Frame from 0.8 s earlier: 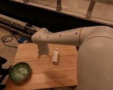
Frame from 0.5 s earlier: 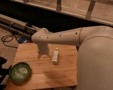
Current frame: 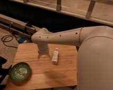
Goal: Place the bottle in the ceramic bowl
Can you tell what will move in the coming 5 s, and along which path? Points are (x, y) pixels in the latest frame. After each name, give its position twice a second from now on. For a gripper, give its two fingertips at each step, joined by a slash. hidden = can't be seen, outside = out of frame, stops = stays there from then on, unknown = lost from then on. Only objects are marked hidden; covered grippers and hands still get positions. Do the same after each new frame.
robot's right gripper: (40, 59)/(51, 58) (40, 59)/(51, 58) (40, 59)/(51, 58) (40, 59)/(51, 58) (42, 52)/(52, 52) (46, 49)/(56, 50) (49, 52)/(58, 53) (49, 53)/(59, 54) (53, 57)/(61, 58) (51, 59)/(59, 61) (52, 60)/(56, 60)

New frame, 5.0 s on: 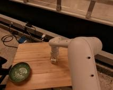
small white bottle: (55, 56) (50, 54) (45, 51) (41, 53) (38, 55) (31, 61) (20, 70) (16, 71) (18, 67) (19, 67) (18, 69)
robot's right gripper: (52, 60)/(56, 60) (53, 57)/(54, 57) (45, 54)/(46, 54) (40, 59)/(41, 59) (40, 59)/(41, 59) (35, 64)/(35, 64) (25, 74)/(25, 73) (19, 75)/(19, 74) (22, 70)/(23, 69) (21, 71)/(25, 68) (17, 74)/(28, 65)

